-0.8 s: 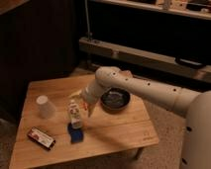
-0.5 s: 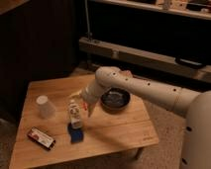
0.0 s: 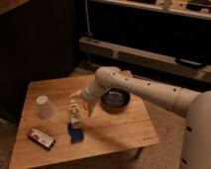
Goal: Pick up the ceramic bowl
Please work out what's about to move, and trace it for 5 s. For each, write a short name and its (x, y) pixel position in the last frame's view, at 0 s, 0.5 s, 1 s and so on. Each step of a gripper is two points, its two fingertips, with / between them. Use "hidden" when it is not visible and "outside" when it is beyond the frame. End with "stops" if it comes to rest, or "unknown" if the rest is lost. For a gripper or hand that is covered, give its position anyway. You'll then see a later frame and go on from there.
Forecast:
robot's right gripper: (87, 114)/(68, 100) (87, 114)/(68, 100) (87, 114)/(68, 100) (91, 113)/(72, 99) (109, 105)/(92, 92) (122, 106)/(106, 93) (127, 108)/(111, 95) (126, 109)/(111, 97) (127, 110)/(112, 98) (128, 110)/(113, 97) (127, 110)/(116, 97)

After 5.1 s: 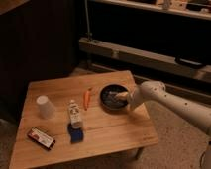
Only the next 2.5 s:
dark ceramic bowl: (115, 98) (115, 98) (113, 96) (111, 95) (108, 96) (105, 89)
robot's right gripper: (126, 110)/(116, 98) (126, 109)/(117, 98) (123, 109)/(113, 99) (118, 105)/(117, 103) (117, 104)/(116, 103) (116, 97)/(115, 97)

